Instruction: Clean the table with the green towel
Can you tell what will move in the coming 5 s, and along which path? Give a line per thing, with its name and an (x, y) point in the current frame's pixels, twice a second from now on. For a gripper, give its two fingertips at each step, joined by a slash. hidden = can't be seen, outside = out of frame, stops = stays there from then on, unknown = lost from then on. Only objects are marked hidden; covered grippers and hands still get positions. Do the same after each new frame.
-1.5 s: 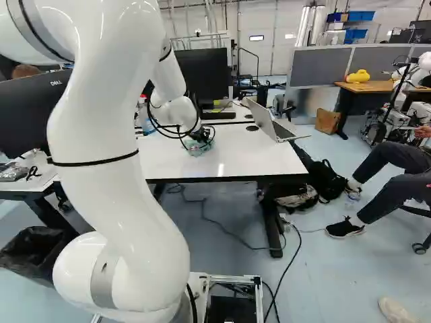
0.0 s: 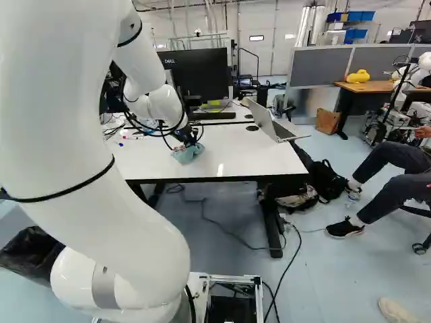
green towel: (188, 153) (195, 151) (202, 149) (209, 147) (209, 147) (209, 147) (209, 147) (212, 147) (215, 147) (210, 148) (210, 146)
robot's right gripper: (196, 152)/(199, 152) (200, 150)/(203, 150) (211, 147)/(214, 147) (220, 147)/(222, 147) (220, 149)/(222, 149) (220, 150)/(222, 150) (220, 150)/(222, 150) (225, 148)/(227, 148) (227, 152)/(229, 152) (219, 152)/(221, 152) (219, 148)/(221, 148)

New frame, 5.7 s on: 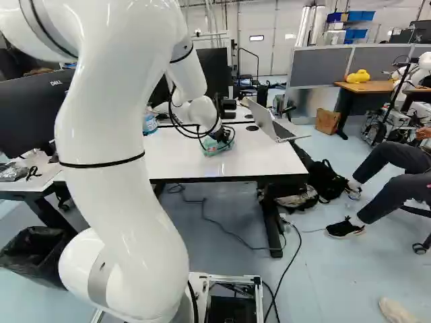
green towel: (217, 146) (213, 148) (211, 147) (209, 147) (205, 147) (200, 147) (194, 145) (189, 144) (183, 143) (174, 144) (166, 146)
robot's right gripper: (228, 150)/(230, 150) (222, 152)/(225, 152) (220, 150)/(222, 150) (219, 146)/(221, 146) (209, 144)/(211, 144) (204, 144)/(206, 144) (202, 143)/(204, 143) (194, 141)/(197, 141) (186, 140)/(188, 140) (177, 142)/(179, 142) (168, 144)/(170, 143)

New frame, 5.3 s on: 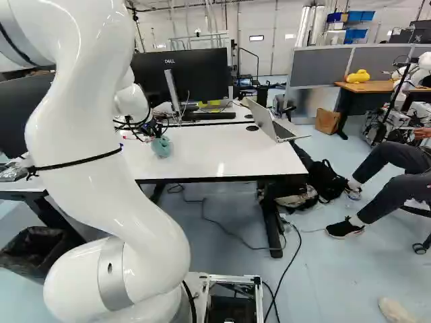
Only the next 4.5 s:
robot's right gripper: (162, 144)/(165, 144) (157, 144)/(159, 144) (149, 145)/(167, 142) (145, 144)/(170, 141) (148, 144)/(173, 141) (155, 144)/(180, 141) (164, 145)/(190, 143) (175, 149)/(202, 148) (181, 154)/(210, 153) (185, 158)/(214, 158)

